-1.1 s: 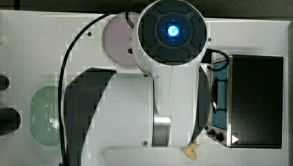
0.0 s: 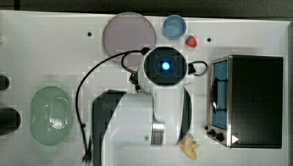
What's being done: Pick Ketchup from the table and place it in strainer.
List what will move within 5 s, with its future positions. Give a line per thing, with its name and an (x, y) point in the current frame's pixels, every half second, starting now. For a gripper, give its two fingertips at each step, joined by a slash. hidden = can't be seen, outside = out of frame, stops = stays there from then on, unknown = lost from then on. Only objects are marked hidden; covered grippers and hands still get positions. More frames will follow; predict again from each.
red ketchup bottle: (143, 95) hidden hidden hidden (143, 95) hidden hidden (95, 107) hidden hidden (59, 109)
gripper: (165, 95)/(140, 83) (161, 90)/(139, 89) (156, 88)/(136, 89) (154, 92)/(136, 94) (153, 91)/(140, 93) (153, 94)/(137, 96) (123, 81)/(104, 83) (75, 98)/(57, 99) (48, 113)/(31, 112) (53, 115)/(34, 112) (57, 111)/(34, 107)

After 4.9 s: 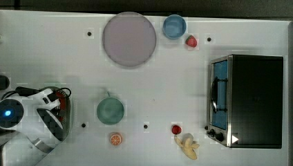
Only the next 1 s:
gripper: (56, 112)/(34, 109) (62, 105)/(37, 98) (96, 86)/(70, 67)

